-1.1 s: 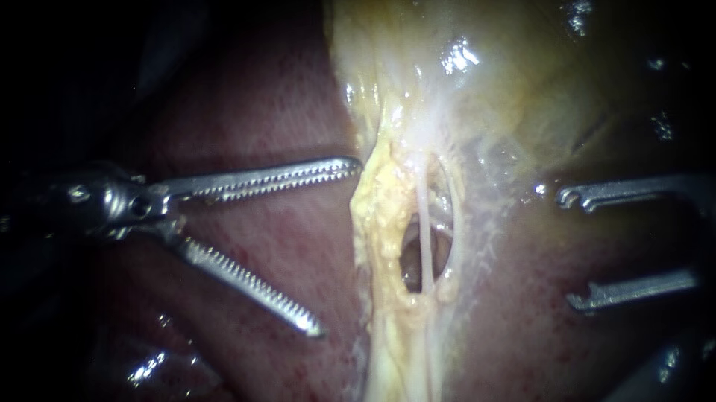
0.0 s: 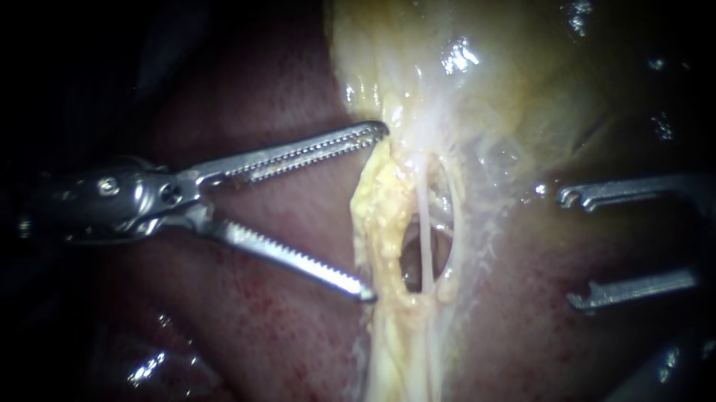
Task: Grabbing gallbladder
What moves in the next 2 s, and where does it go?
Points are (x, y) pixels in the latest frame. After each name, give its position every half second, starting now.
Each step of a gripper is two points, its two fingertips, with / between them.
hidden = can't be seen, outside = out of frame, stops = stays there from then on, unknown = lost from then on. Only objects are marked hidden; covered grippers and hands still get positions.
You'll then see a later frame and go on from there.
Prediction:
left gripper: (386, 130)/(375, 297) (389, 123)/(399, 258) (396, 121)/(410, 228) (404, 135)/(416, 193) (403, 151)/(407, 165)

